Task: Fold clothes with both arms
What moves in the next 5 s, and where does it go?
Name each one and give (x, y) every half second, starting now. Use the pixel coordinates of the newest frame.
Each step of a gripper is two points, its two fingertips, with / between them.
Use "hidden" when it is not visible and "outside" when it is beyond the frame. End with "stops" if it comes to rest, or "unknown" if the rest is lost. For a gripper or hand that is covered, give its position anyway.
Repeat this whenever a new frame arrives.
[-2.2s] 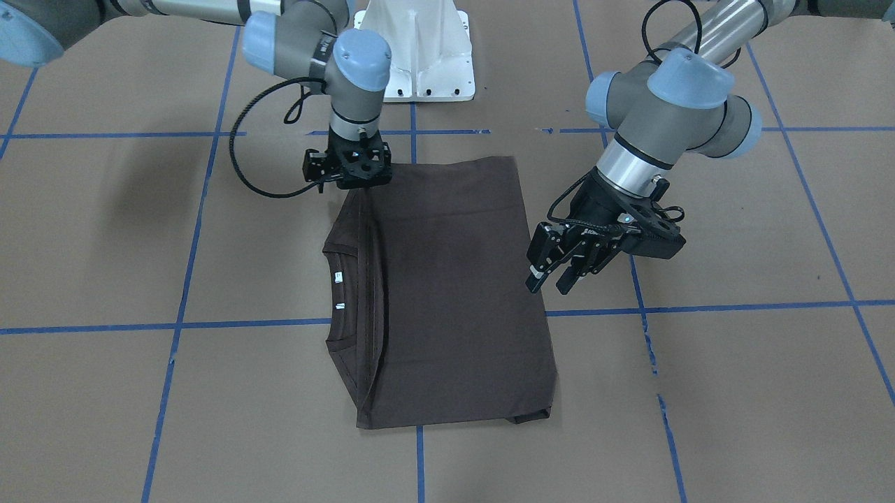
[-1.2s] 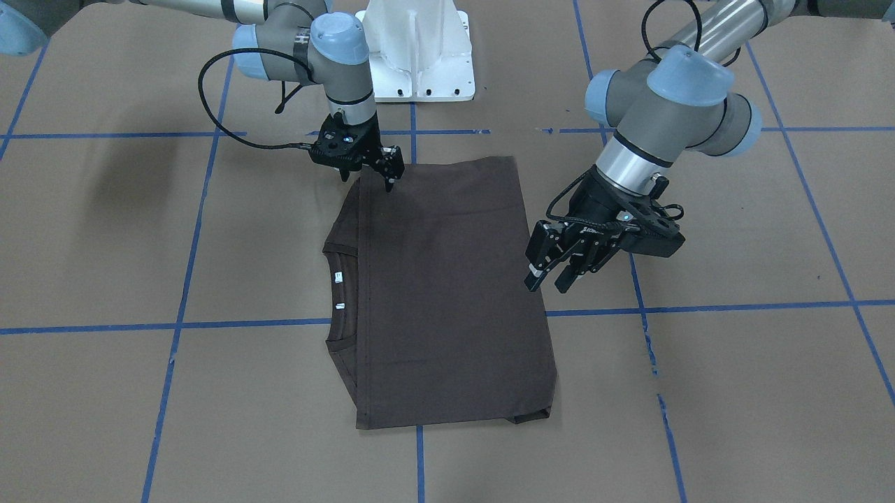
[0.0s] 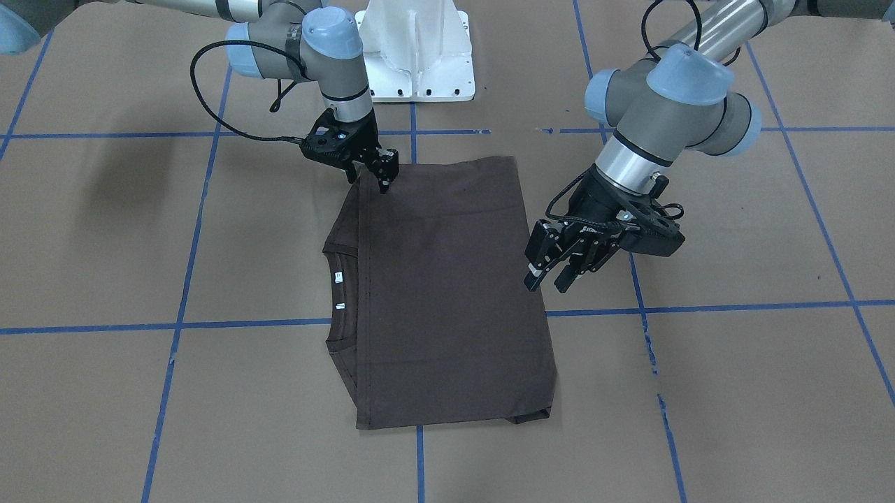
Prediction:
dark brown T-shirt: (439, 293) (438, 293) (437, 291) (435, 289) (435, 287) (435, 286) (435, 286) (434, 282) (433, 278) (430, 269) (424, 253)
robot's left gripper: (558, 290)/(529, 289) (557, 290)/(529, 288) (557, 290)/(529, 288) (533, 221)/(510, 221) (512, 159)/(491, 163) (506, 155)/(486, 159) (506, 158)/(489, 162) (500, 161)/(497, 162) (487, 154)/(487, 154) (475, 111)/(475, 111) (468, 63)/(468, 63)
robot's right gripper: (385, 192)/(353, 182) (370, 193)/(362, 190) (365, 189)/(363, 188) (364, 179)/(362, 178) (364, 176)/(361, 175) (364, 175)/(362, 174) (365, 175)/(363, 174) (365, 175)/(363, 174) (365, 174)/(363, 174) (356, 143)/(354, 142) (343, 107)/(341, 107)

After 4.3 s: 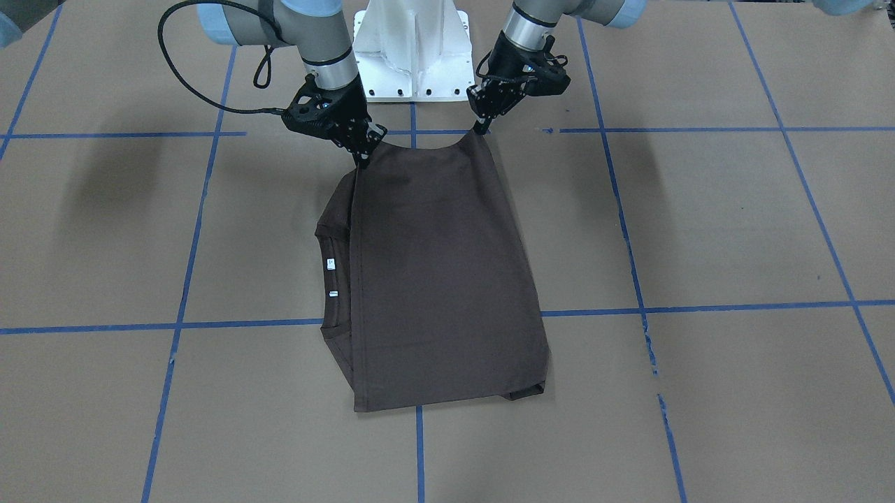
dark brown T-shirt: (432, 275) (426, 259) (420, 243) (423, 249) (434, 279) (436, 286) stops
robot's left gripper: (478, 135)/(477, 135) (470, 62)/(470, 62) (474, 122)/(474, 122) (506, 221)/(506, 221) (528, 327)/(527, 328) (564, 361)/(533, 364) (577, 326)/(543, 324) (672, 288)/(638, 280) outside/(854, 261) outside outside
robot's right gripper: (364, 166)/(362, 166) (343, 103)/(341, 102) (347, 153)/(345, 152) (358, 226)/(355, 225) (369, 298)/(360, 293) (351, 350)/(311, 331) (323, 341)/(277, 321) (207, 345)/(161, 327) outside outside outside

